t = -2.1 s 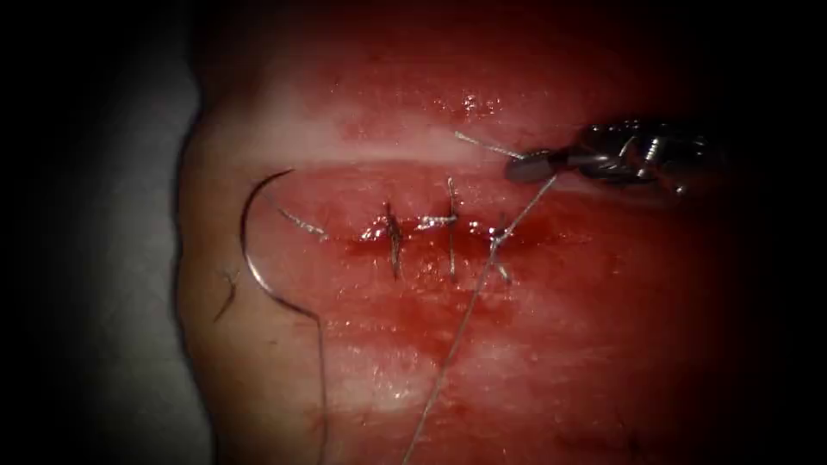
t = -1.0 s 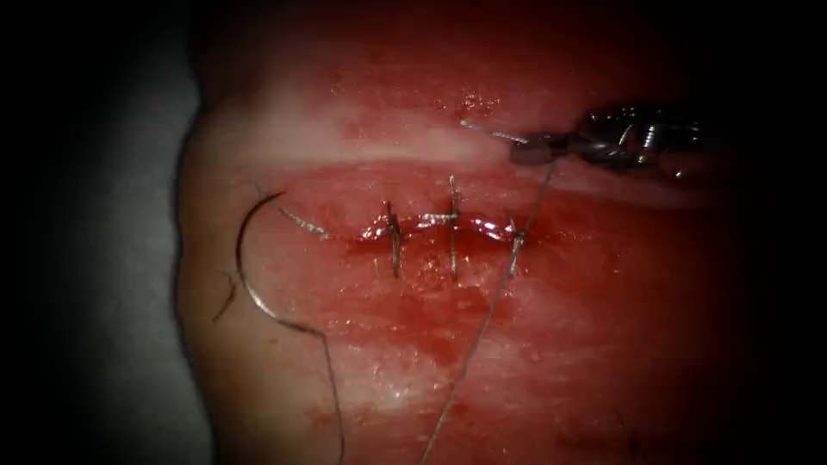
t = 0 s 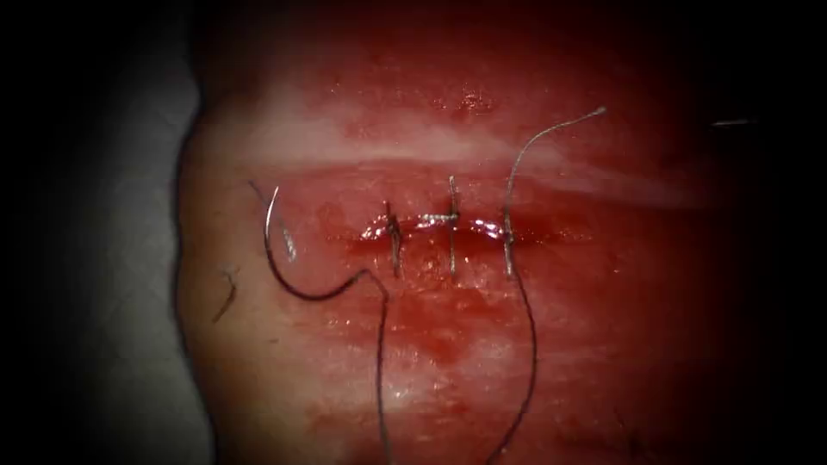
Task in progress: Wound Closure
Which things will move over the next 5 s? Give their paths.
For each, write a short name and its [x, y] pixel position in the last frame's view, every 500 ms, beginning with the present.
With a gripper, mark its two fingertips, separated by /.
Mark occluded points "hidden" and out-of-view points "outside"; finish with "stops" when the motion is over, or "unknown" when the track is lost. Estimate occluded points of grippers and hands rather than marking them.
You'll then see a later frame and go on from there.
curved suture needle: [301, 262] [328, 252] [321, 240] [313, 227] [325, 214] [345, 210] [339, 224] [331, 234] stops
long suture thread: [478, 316] [507, 232] [514, 198] [521, 163] [509, 154] [482, 167] [479, 174] stops
bent suture tail piece: [557, 128] [557, 128] [557, 128] [557, 128] [557, 128] [557, 128] [557, 128] [557, 128] [556, 130] [546, 142] [560, 136]
left gripper: outside [544, 274]/[550, 282] [516, 209]/[521, 216] [488, 145]/[492, 151] [469, 132]/[473, 138] [464, 179]/[468, 185] [475, 218]/[478, 224] [475, 219]/[479, 226] stops
right gripper: [721, 88]/[712, 125] [665, 116]/[656, 160] [597, 152]/[591, 181] [529, 187]/[526, 202] [499, 203]/[498, 212] [499, 177]/[497, 189] [512, 142]/[504, 157] [542, 140]/[519, 159] [531, 137]/[522, 147] [523, 146]/[519, 153] [541, 152]/[539, 159]

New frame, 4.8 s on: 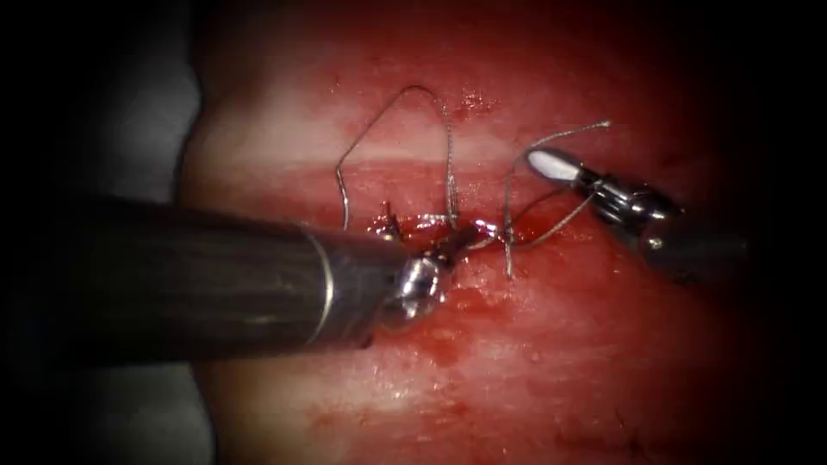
curved suture needle: [329, 236] [326, 238] [320, 239] [316, 240] [315, 246] [326, 259] [307, 229] [303, 152] [304, 93] [303, 74] [301, 68]
long suture thread: [477, 174] [475, 174] [471, 174] [465, 173] [455, 166] [430, 135] [430, 113] [465, 127] [486, 150] [493, 163] [492, 166]
straight thread scrap: [280, 222] [280, 222] [280, 222] [280, 222] [280, 222] [280, 222] [278, 218] [283, 203] [289, 197] stops
short dark thread scrap: hidden hidden hidden hidden hidden [301, 325] [261, 279] [257, 190] [261, 124] [257, 102] [253, 107]
bent suture tail piece: [560, 137] [559, 134] [557, 123] [553, 117] [544, 131] [534, 183] [518, 244] [517, 271] [518, 299] [522, 321] [523, 326]
left gripper: [478, 223]/[482, 230] [470, 228]/[474, 234] [462, 236]/[466, 242] [454, 238]/[458, 244] [447, 211]/[450, 217] [427, 101]/[429, 108] outside outside outside outside outside
right gripper: [531, 151]/[529, 158] [548, 149]/[545, 155] [527, 125]/[524, 131] [523, 113]/[520, 120] [529, 122]/[525, 129] [517, 179]/[513, 186] [502, 241]/[499, 249] [510, 268]/[507, 277] [513, 305]/[509, 314] [516, 331]/[512, 340] [520, 335]/[516, 344]

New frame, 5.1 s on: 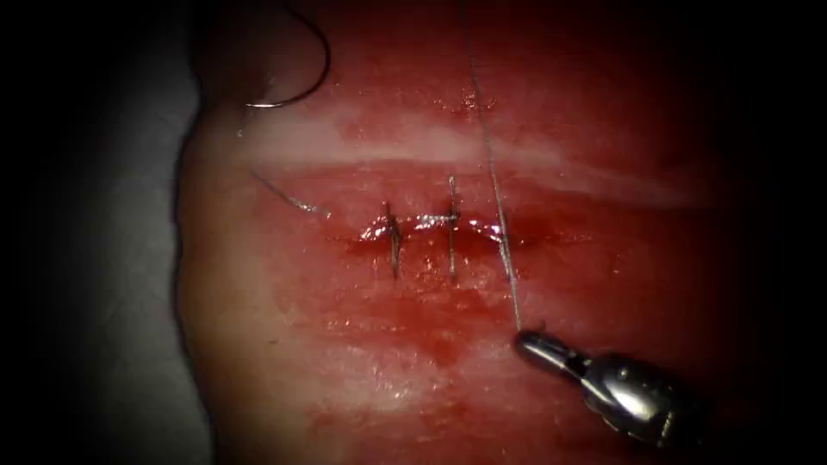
curved suture needle: [301, 67] [300, 64] [300, 58] [311, 73] [312, 77] [306, 93] [322, 97] [357, 107] [365, 109] [373, 110] [363, 119]
long suture thread: [491, 167] [494, 176] [500, 187] [506, 204] [504, 201] [504, 201] [510, 200] [519, 195] [526, 188] [532, 181] [526, 187]
short dark thread scrap: [252, 108] [248, 104] [247, 101] [274, 128] [271, 125] [256, 127] [261, 115] [295, 118] [302, 114] [309, 111] [308, 108]
bent suture tail piece: [523, 327] [523, 343] [532, 362] [602, 292] [602, 292] [602, 292] [601, 298] [602, 293] [602, 287] [602, 281] [602, 279]
right gripper: [521, 335]/[517, 344] [525, 350]/[521, 359] [532, 372]/[528, 380] [574, 381]/[546, 441] [559, 277]/[529, 338] [504, 203]/[472, 257] [495, 168]/[454, 222] [474, 154]/[438, 205] [459, 160]/[436, 193] [444, 166]/[434, 181] [438, 163]/[433, 172]

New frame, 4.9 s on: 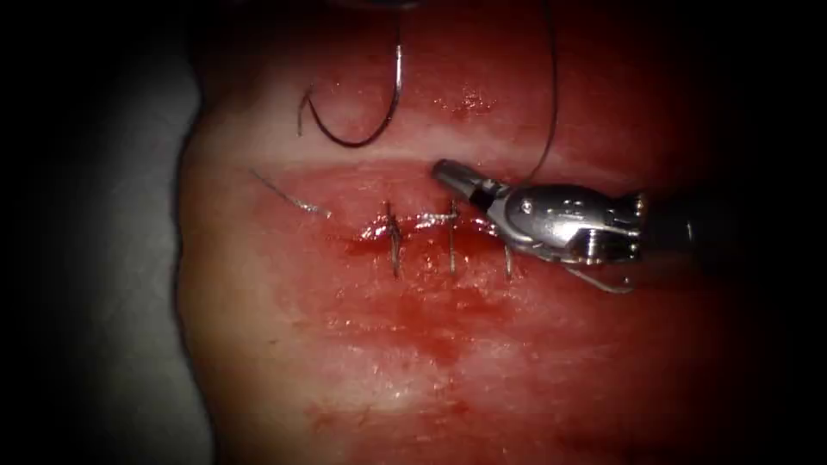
curved suture needle: [366, 110] [343, 181] [330, 224] [328, 230] [328, 230] hidden hidden hidden [327, 230] stops
long suture thread: [532, 178] [484, 247] [447, 322] [433, 366] stops
short dark thread scrap: [305, 107] [329, 111] [342, 114] [342, 114] [342, 114] hidden hidden hidden [342, 114] stops
bent suture tail piece: [602, 279] [603, 278] [603, 278] [603, 278] [603, 278] [603, 278] [601, 266] [598, 252] [591, 234] [519, 191] [515, 189]
left gripper: outside outside [479, 167]/[459, 339] [551, 233]/[530, 410] [608, 219]/[629, 332] [626, 242]/[655, 300] [628, 239]/[651, 276] [628, 231]/[641, 254] [622, 220]/[625, 230] [537, 175]/[542, 188] [530, 172]/[534, 184]
right gripper: [438, 163]/[433, 172] outside outside [737, 145]/[724, 182] [737, 145]/[724, 182] [737, 145]/[724, 182] [737, 147]/[723, 186] [737, 150]/[723, 191] [733, 150]/[717, 194] [631, 159]/[599, 217] [527, 187]/[499, 255]

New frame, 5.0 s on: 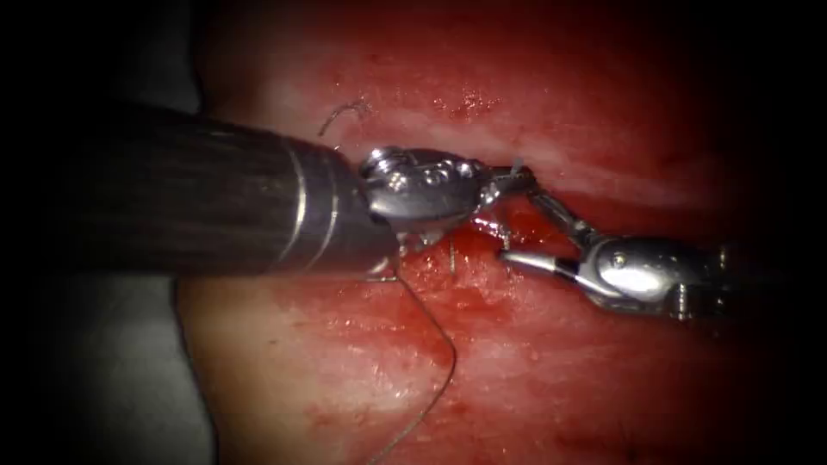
bent suture tail piece: [514, 189] [520, 193] [525, 198] [530, 201] [479, 194] [323, 299] [271, 335] [258, 337] stops
left gripper: [530, 172]/[534, 183] [535, 176]/[539, 188] [541, 180]/[545, 193] [548, 185]/[552, 198] [502, 183]/[507, 195] [360, 286]/[364, 299] [306, 320]/[313, 338] [243, 318]/[253, 361] [166, 294]/[179, 354] [217, 200]/[249, 313] [267, 163]/[300, 278]
right gripper: [529, 186]/[500, 256] [505, 198]/[484, 247] [481, 209]/[469, 237] [465, 209]/[459, 220] [489, 155]/[472, 214] [562, 118]/[526, 179] [574, 114]/[535, 173] [568, 117]/[529, 175] [567, 120]/[529, 180] [572, 164]/[548, 235] [577, 192]/[564, 270]

